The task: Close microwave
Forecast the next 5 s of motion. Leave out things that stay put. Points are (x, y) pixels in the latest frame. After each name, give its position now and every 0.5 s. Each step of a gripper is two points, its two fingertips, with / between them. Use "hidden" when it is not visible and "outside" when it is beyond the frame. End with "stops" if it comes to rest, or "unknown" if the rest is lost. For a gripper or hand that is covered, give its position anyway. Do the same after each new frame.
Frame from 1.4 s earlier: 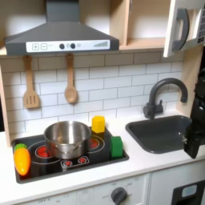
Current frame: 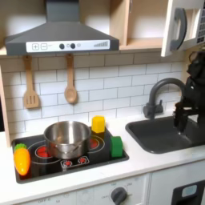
white microwave door: (186, 23) (187, 23) (187, 23) (186, 23) (182, 22) (177, 22) (174, 21) (172, 21) (170, 21) (168, 20) (167, 20)
gripper: (180, 132)/(199, 129) (177, 117)/(195, 114) (176, 106)/(194, 103) (175, 99)/(192, 96) (168, 92)/(185, 89) (162, 87)/(178, 82) (157, 82)/(172, 77) (154, 79)/(169, 75) (152, 76)/(167, 71) (151, 72)/(165, 68) (151, 73)/(166, 69)

